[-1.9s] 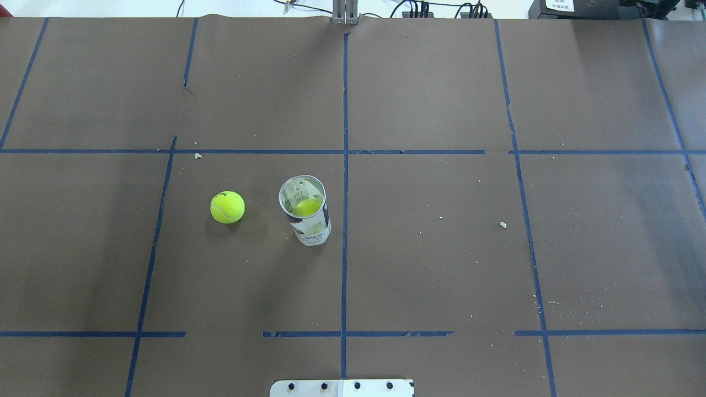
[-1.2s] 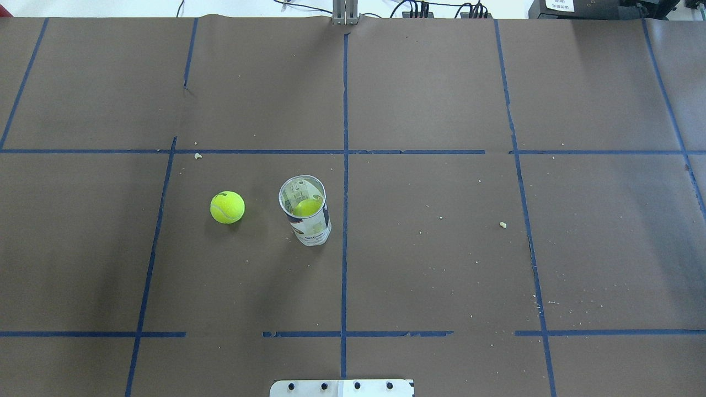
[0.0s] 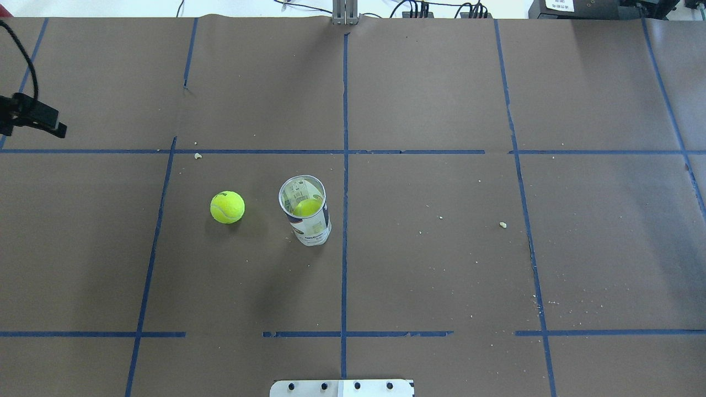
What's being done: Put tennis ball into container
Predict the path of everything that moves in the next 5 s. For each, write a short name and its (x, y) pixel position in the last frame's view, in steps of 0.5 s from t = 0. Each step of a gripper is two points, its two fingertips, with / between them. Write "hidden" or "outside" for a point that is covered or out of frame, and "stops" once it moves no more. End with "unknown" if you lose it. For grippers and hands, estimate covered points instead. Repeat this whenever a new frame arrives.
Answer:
yellow tennis ball: (227, 207) (227, 207) (227, 207) (227, 207) (227, 207) (227, 207) (227, 207) (226, 204) (203, 180) (159, 139) (212, 142)
robot's left gripper: (17, 131)/(66, 134) (121, 154)/(166, 157) (175, 172)/(219, 174) (198, 198)/(239, 199) (202, 205)/(243, 206) (206, 208)/(246, 210) (208, 209)/(247, 211) (214, 208)/(243, 210) (191, 180)/(221, 181) (139, 138)/(179, 139) (198, 147)/(240, 143)

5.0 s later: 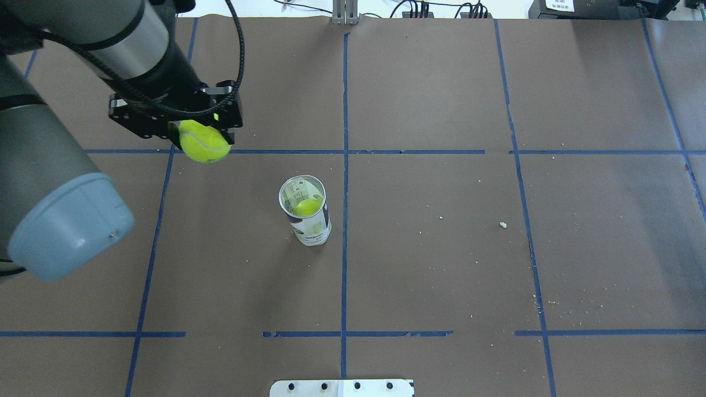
yellow tennis ball: (205, 140) (288, 165) (299, 172) (299, 181) (299, 190) (302, 195) stops
robot's left gripper: (190, 146)/(232, 141) (274, 174)/(313, 168) (282, 178)/(319, 172) (278, 186)/(315, 180) (282, 195)/(319, 190) (274, 194)/(327, 187) (265, 193)/(322, 186) (203, 149)/(259, 151) (82, 77)/(134, 93) outside outside

